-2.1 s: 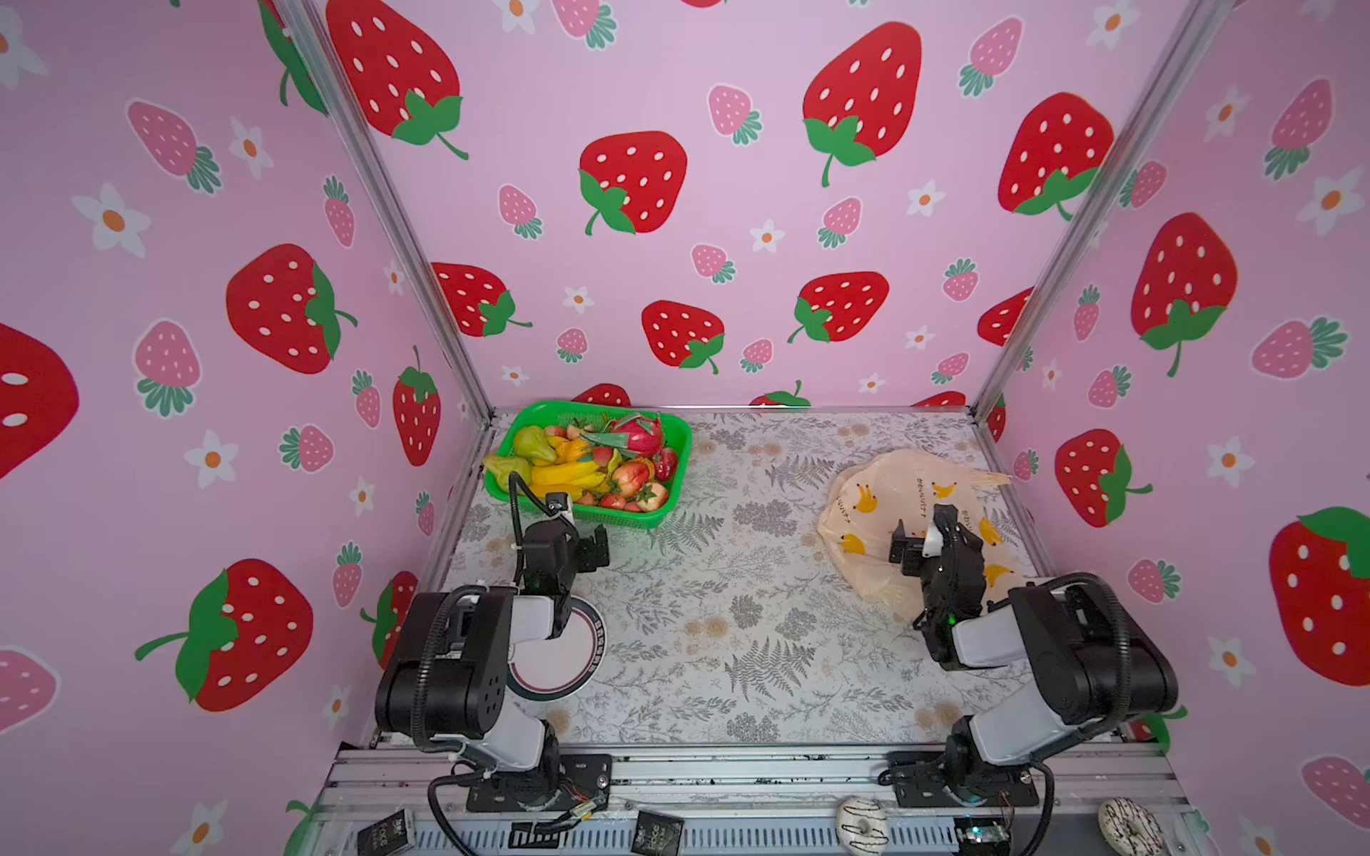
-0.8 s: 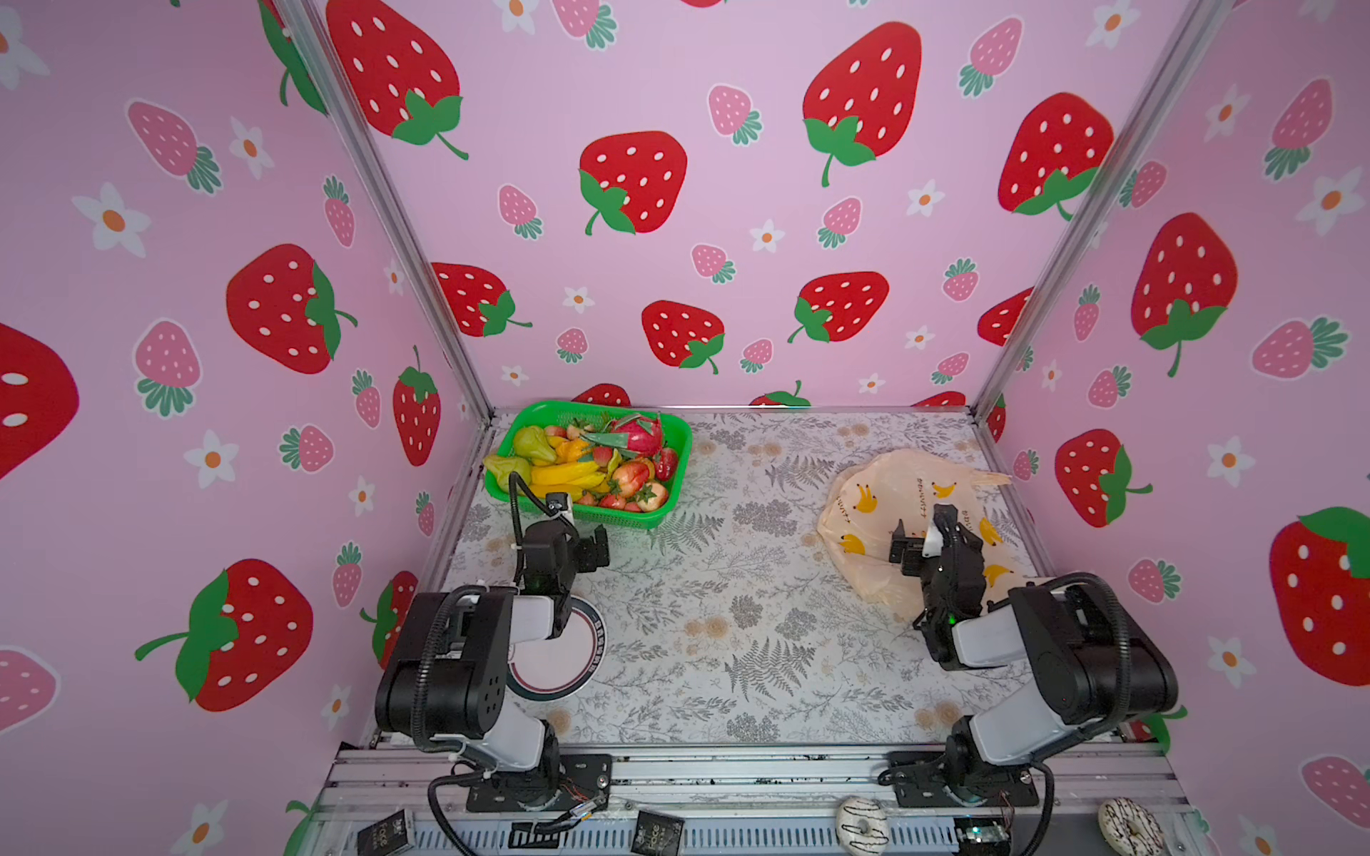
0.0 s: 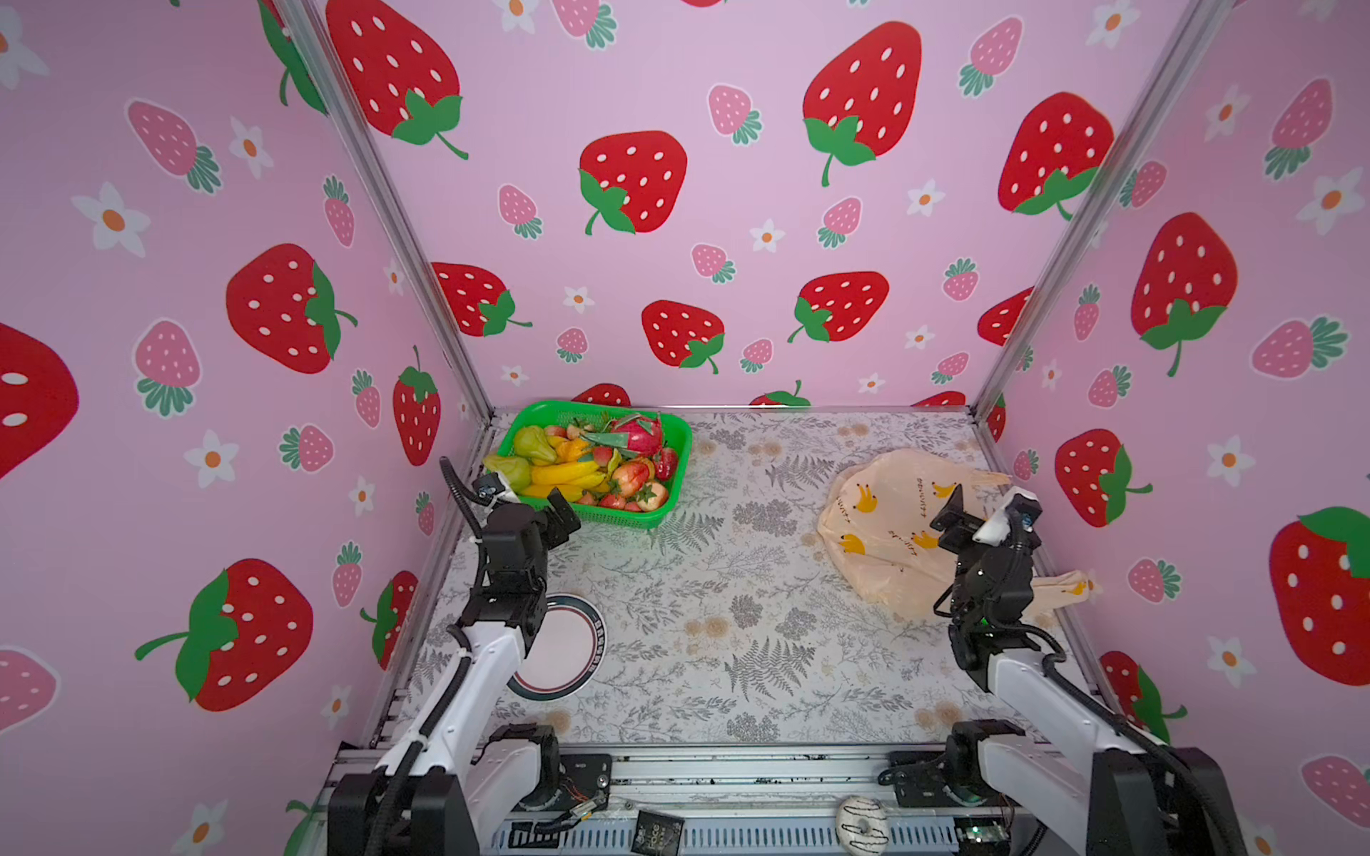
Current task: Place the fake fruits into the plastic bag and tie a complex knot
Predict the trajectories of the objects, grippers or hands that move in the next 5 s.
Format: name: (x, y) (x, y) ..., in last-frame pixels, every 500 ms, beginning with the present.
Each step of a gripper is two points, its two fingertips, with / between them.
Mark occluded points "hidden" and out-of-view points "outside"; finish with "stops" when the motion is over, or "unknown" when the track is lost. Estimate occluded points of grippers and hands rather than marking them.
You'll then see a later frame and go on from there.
beige plastic bag with banana print: (921, 535) (921, 535) (921, 535) (854, 520) (802, 556) (810, 563) (854, 551) (864, 550) (833, 542) (793, 533) (776, 526)
robot's left gripper: (506, 518)/(556, 493) (621, 510)/(668, 499) (643, 530)/(693, 524) (644, 535)/(694, 531) (630, 539)/(682, 534) (629, 545)/(681, 541) (633, 548)/(685, 544) (634, 548)/(685, 545) (638, 543)/(689, 540) (667, 539)/(707, 533) (698, 530)/(723, 518)
robot's right gripper: (959, 486)/(1011, 509) (887, 460)/(935, 474) (925, 455)/(960, 476) (784, 472)/(799, 467) (754, 519)/(777, 509) (770, 583)/(784, 580) (802, 543)/(835, 539) (810, 521)/(827, 519) (832, 487)/(832, 486) (819, 481)/(819, 481) (811, 485)/(811, 485)

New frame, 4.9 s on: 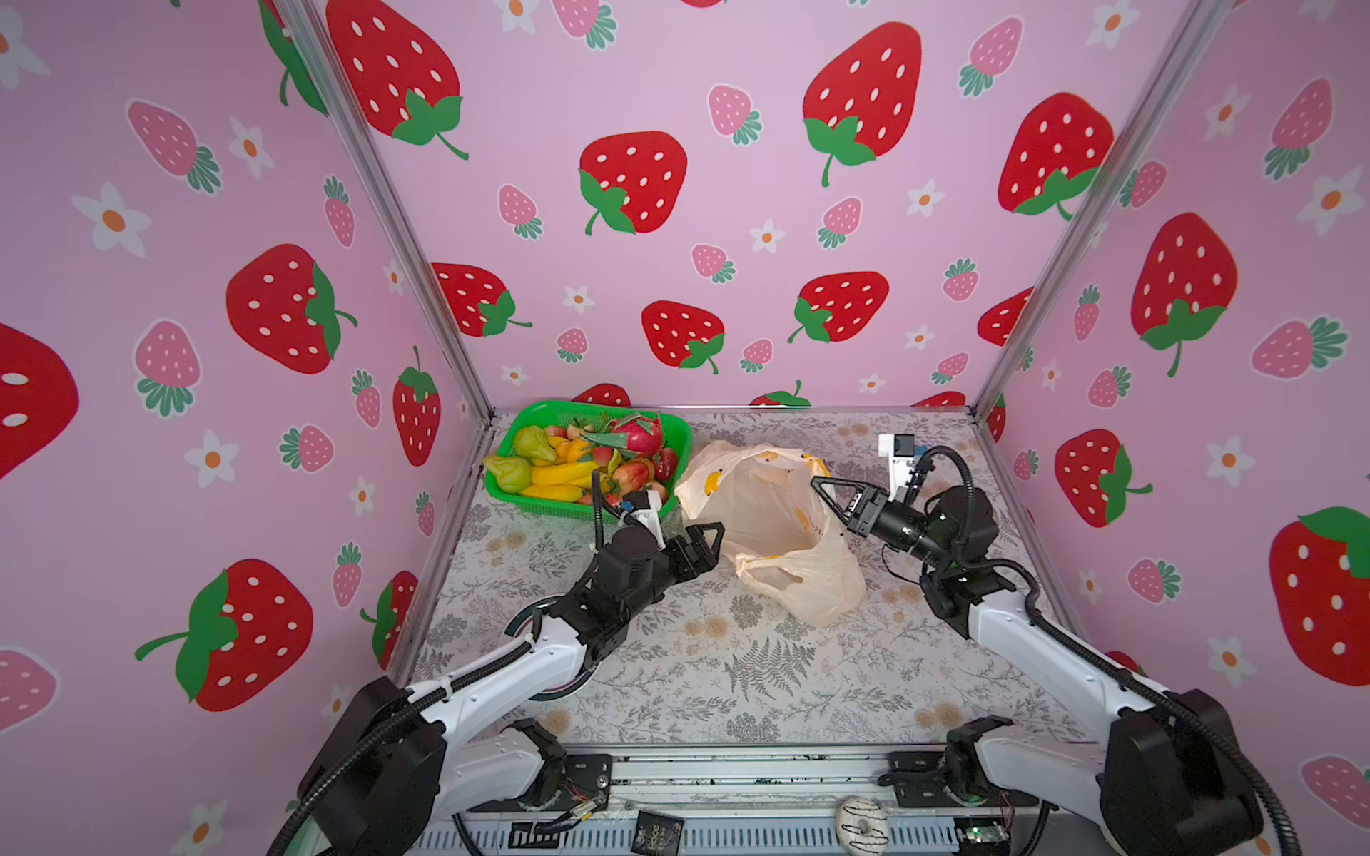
beige plastic bag with banana print: (773, 526) (786, 524) (784, 518) (791, 530) (797, 536) (802, 542) (795, 546) (805, 544) (824, 528) (817, 530) (801, 537)
robot's left gripper: (685, 540)/(720, 527) (730, 520)/(730, 520) (747, 510)/(747, 510) (721, 514)/(721, 514) (687, 529)/(714, 532) (713, 534)/(752, 562) (741, 531)/(783, 570) (760, 523)/(760, 523) (768, 506)/(768, 506) (722, 494)/(723, 494) (680, 503)/(694, 500)
robot's right gripper: (812, 482)/(812, 482) (827, 481)/(832, 480) (817, 484)/(839, 477) (868, 470)/(870, 470) (834, 480)/(834, 480) (820, 487)/(820, 487) (805, 493)/(805, 493) (813, 497)/(815, 496) (828, 492)/(852, 485) (837, 495)/(837, 494) (824, 502)/(824, 502)

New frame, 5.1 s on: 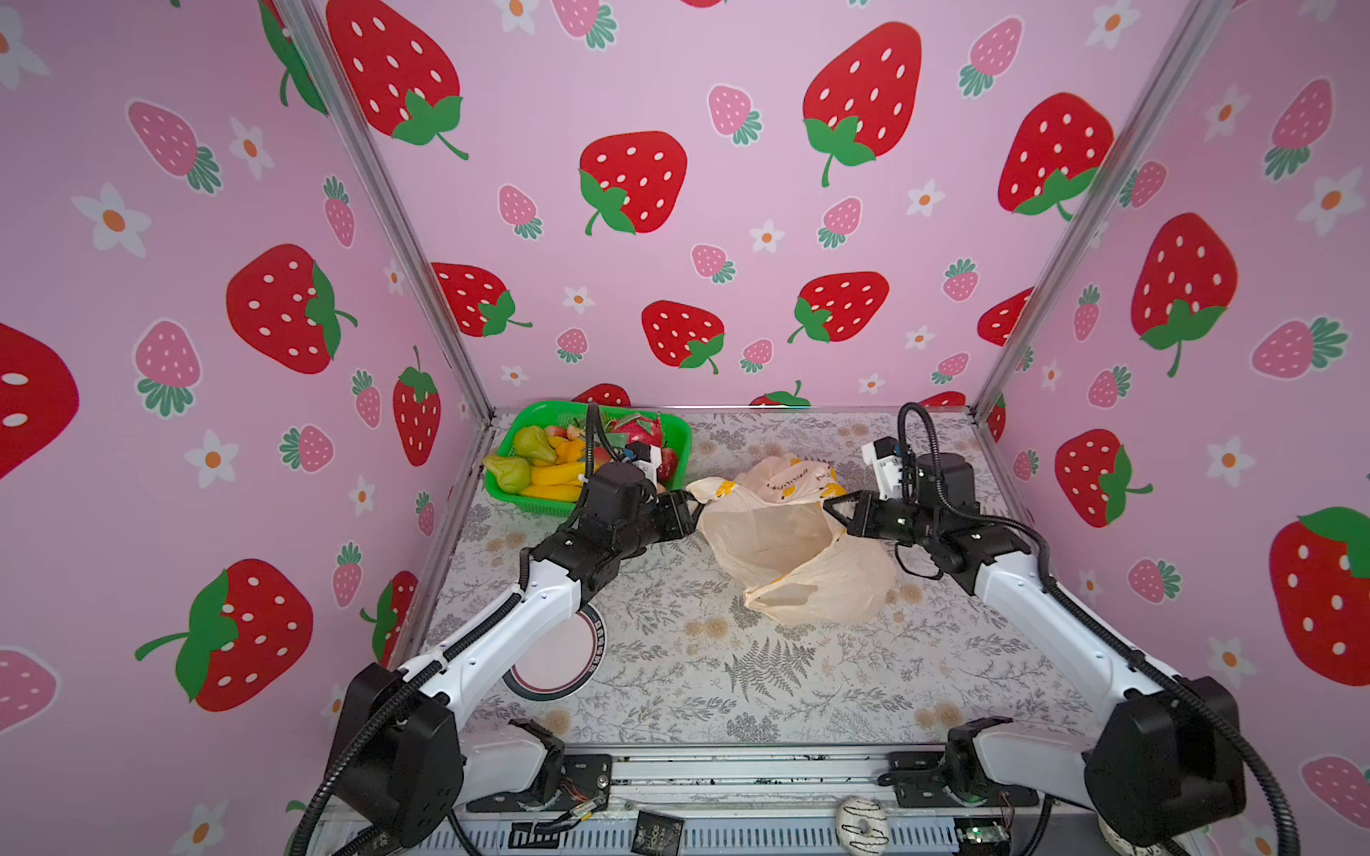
robot's left gripper: (681, 506)/(702, 501) (648, 508)/(687, 499) (561, 453)/(598, 429) (574, 436)/(596, 418) (594, 433)/(609, 418) (603, 424)/(614, 412) (604, 404)/(616, 395) (584, 431)/(609, 416) (593, 438)/(610, 427) (601, 441)/(615, 430) (608, 445)/(617, 438)
robot's right gripper: (825, 503)/(825, 503) (837, 489)/(837, 489) (837, 478)/(837, 478) (832, 481)/(832, 482) (828, 483)/(829, 483) (828, 484)/(828, 484) (826, 486)/(826, 486) (824, 489)/(824, 489) stops

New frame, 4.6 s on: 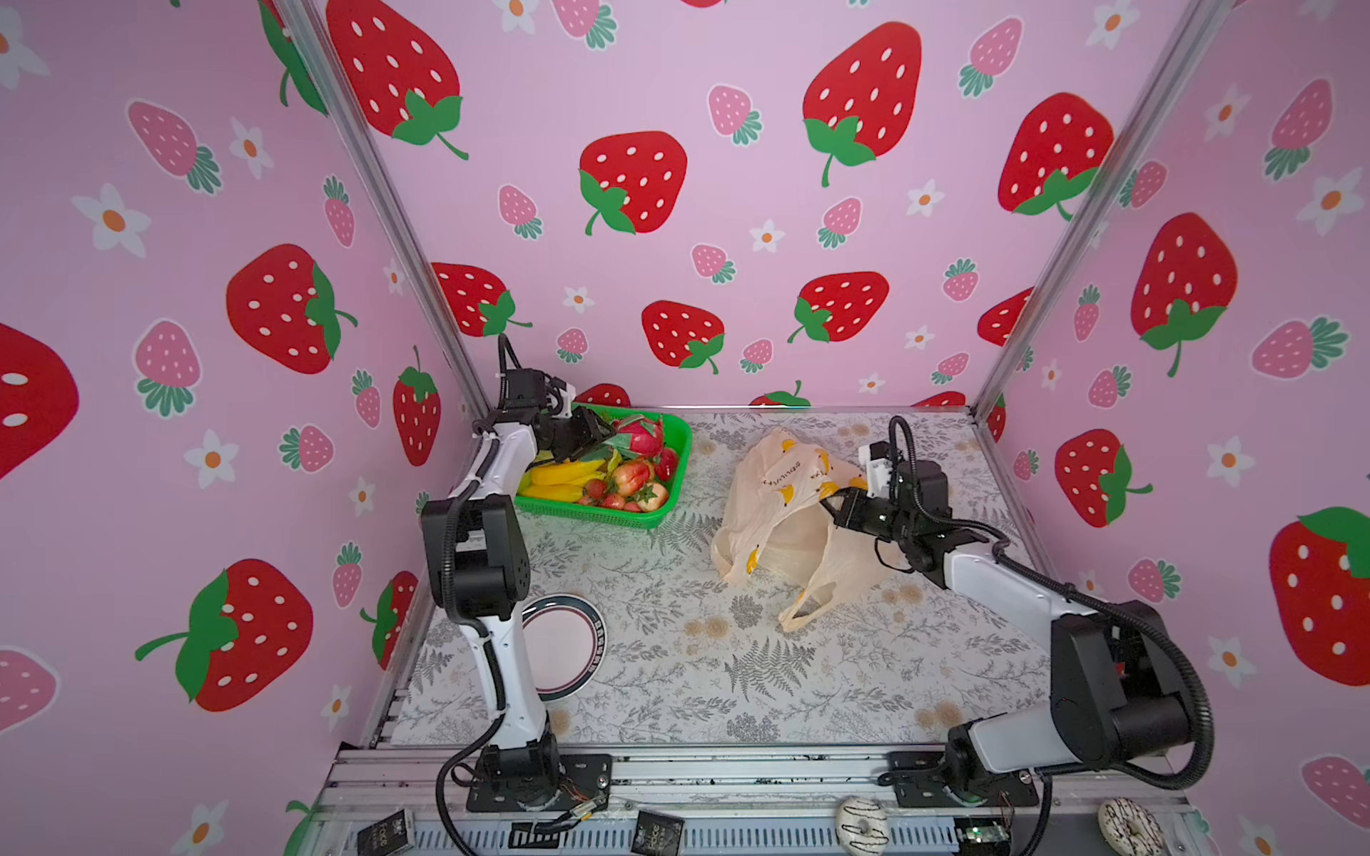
beige plastic bag with banana print: (801, 524) (801, 526) (802, 526) (804, 526) (812, 520) (811, 520) (809, 517) (819, 500) (810, 512) (781, 524) (786, 531)
pink dragon fruit: (634, 437) (634, 437) (639, 431) (645, 423) (720, 444) (779, 507) (792, 535) (801, 541) (806, 536) (785, 537) (786, 544)
robot's left gripper: (603, 442)/(617, 431) (607, 443)/(618, 435) (612, 430)/(615, 427) (629, 410)/(630, 409) (703, 390)/(704, 390) (775, 501)/(777, 501) (784, 510)/(785, 510) (803, 522)/(804, 522) (814, 510)/(815, 509) (763, 518)/(764, 518) (786, 534)/(788, 533)

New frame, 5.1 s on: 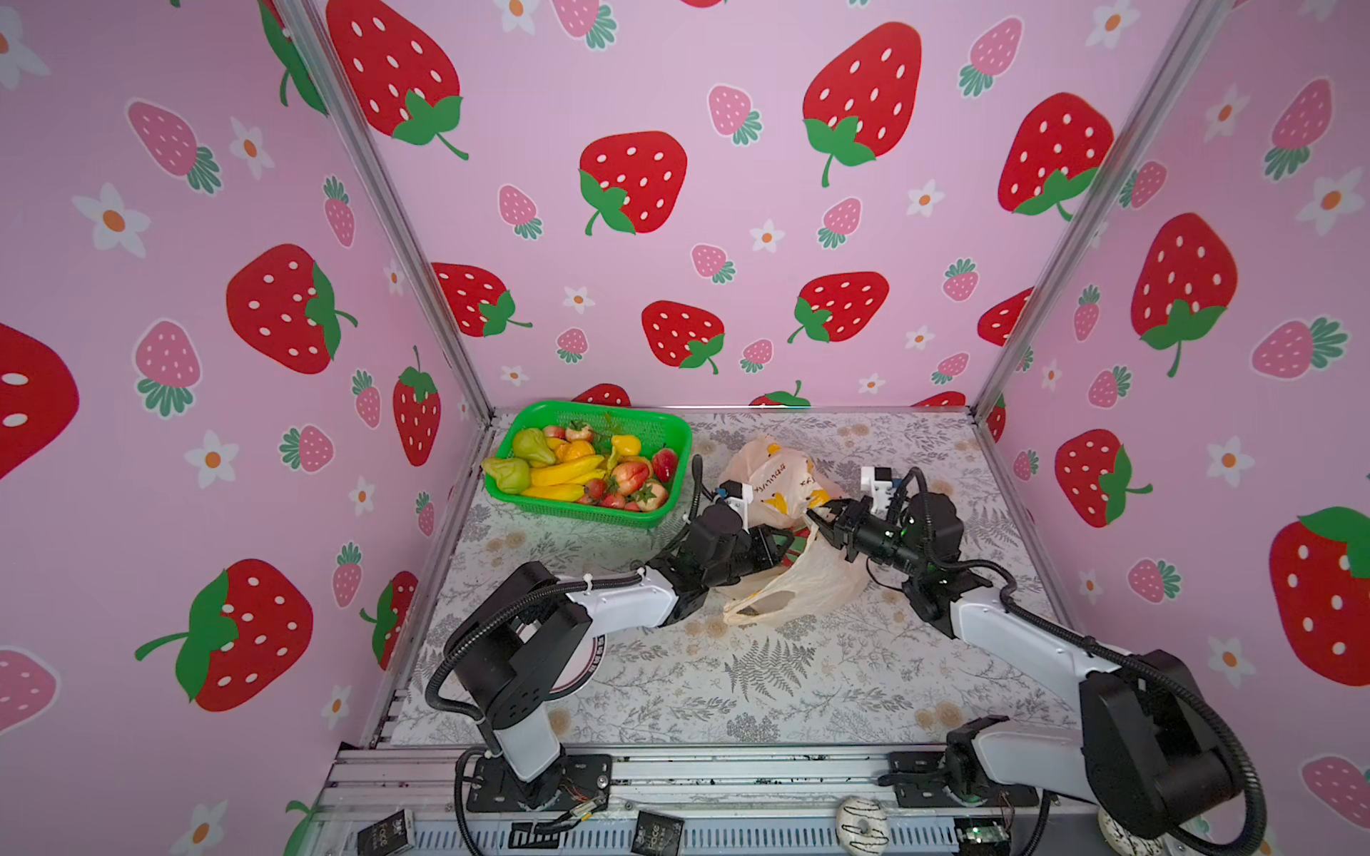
beige plastic bag with banana print: (790, 533) (792, 535) (792, 535) (794, 535) (806, 520) (820, 494) (828, 495) (817, 511) (805, 512) (807, 525) (806, 527)
pink dragon fruit: (788, 546) (784, 571) (784, 571) (784, 571) (788, 572) (820, 550) (827, 546) stops
robot's left gripper: (786, 539)/(793, 537) (717, 551)/(748, 552) (695, 588)/(722, 585) (723, 582)/(733, 580) (760, 564)/(760, 564) (775, 523)/(775, 522) (769, 525)/(769, 525) (747, 531)/(753, 526) (685, 529)/(709, 522) (715, 506)/(762, 531) (660, 488)/(709, 493)
robot's right gripper: (801, 504)/(801, 504) (812, 504)/(812, 505) (813, 504)/(813, 504) (817, 502)/(817, 503) (850, 473)/(851, 473) (895, 443)/(896, 443) (918, 431)/(919, 431) (875, 451)/(876, 451) (843, 455)/(844, 455) (841, 452)/(842, 452) (840, 443)/(841, 443)

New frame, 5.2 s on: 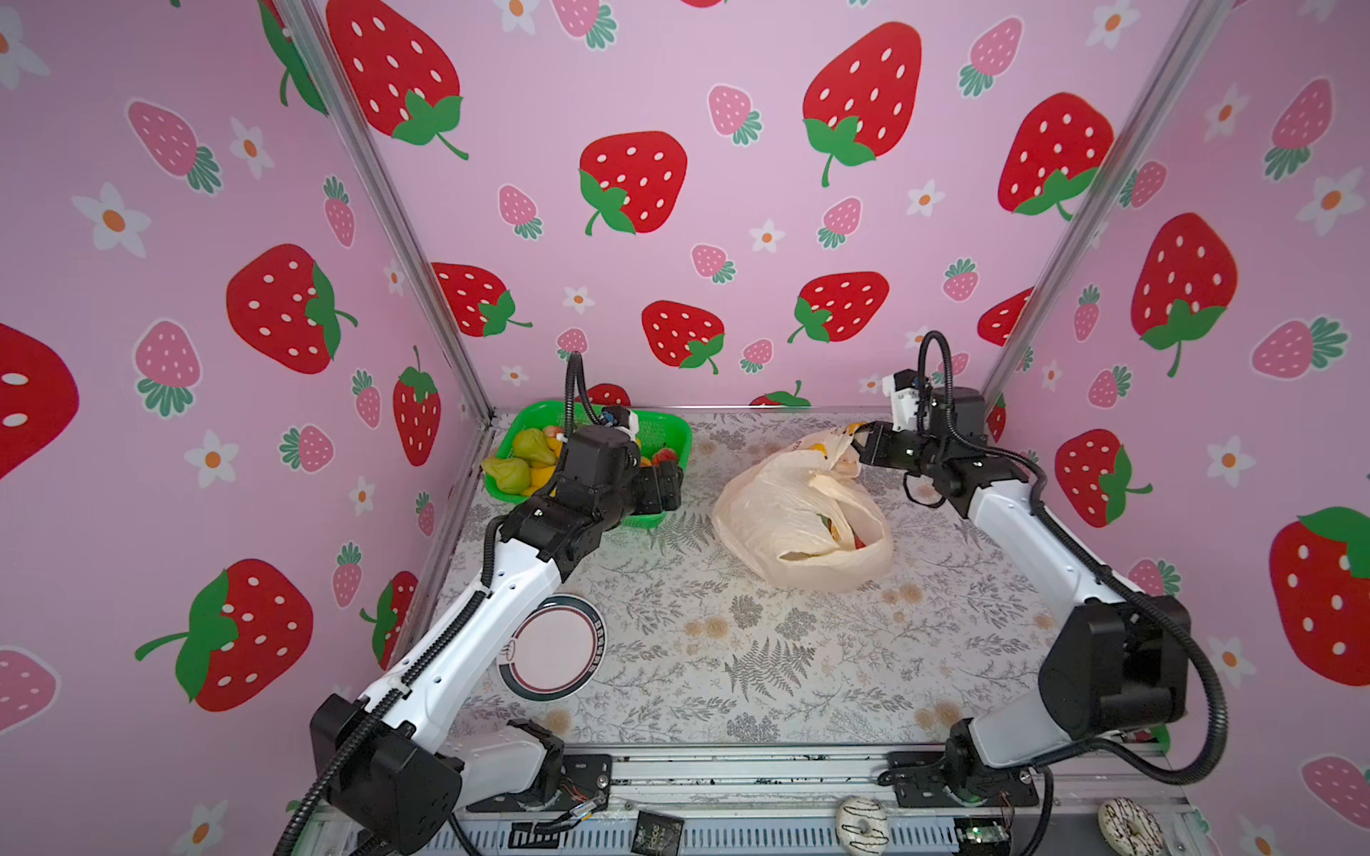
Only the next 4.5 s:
yellow fruit with leafy stem: hidden (623, 449) (623, 449) (623, 449) (623, 449) (623, 449) (623, 449) (623, 449) (610, 385) (745, 432)
robot's left gripper: (634, 478)/(681, 473) (597, 486)/(639, 470) (599, 458)/(629, 447) (611, 453)/(632, 446) (591, 425)/(615, 417) (585, 431)/(602, 425) (595, 428)/(599, 426) (597, 427)/(599, 426) (579, 372)/(582, 371) (696, 413)/(699, 413)
robot's right gripper: (848, 432)/(849, 432) (877, 428)/(878, 429) (876, 434)/(876, 434) (874, 436)/(875, 437) stops

